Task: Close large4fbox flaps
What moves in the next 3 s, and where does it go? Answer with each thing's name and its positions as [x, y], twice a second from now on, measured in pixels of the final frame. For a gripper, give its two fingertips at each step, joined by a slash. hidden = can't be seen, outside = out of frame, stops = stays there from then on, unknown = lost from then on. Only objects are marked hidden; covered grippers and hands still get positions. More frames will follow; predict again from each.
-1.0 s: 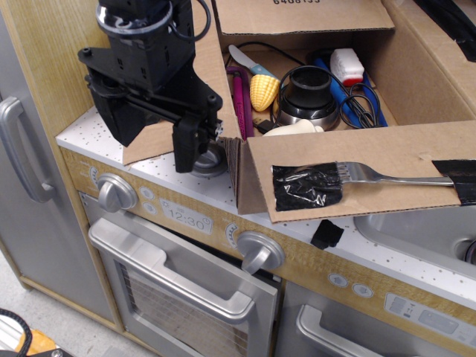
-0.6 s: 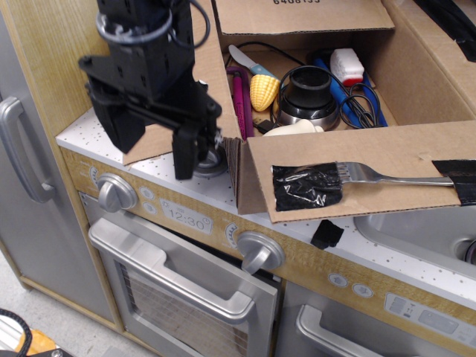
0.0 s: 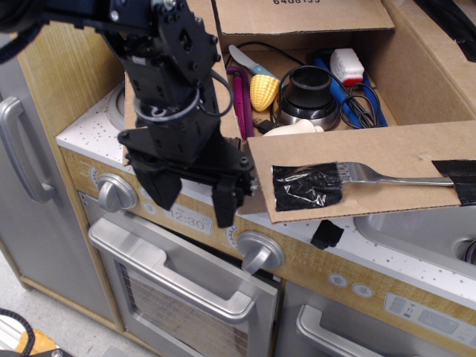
cardboard box flap with taped fork: [370, 170] [371, 168] [376, 157] [376, 119] [373, 79] [361, 83] [346, 103]
black robot gripper: [166, 209]/[225, 227] [188, 237]/[249, 249] [210, 234]/[273, 242] [214, 175]/[275, 190] [207, 107]/[261, 127] [211, 87]/[260, 111] [212, 94]/[258, 121]

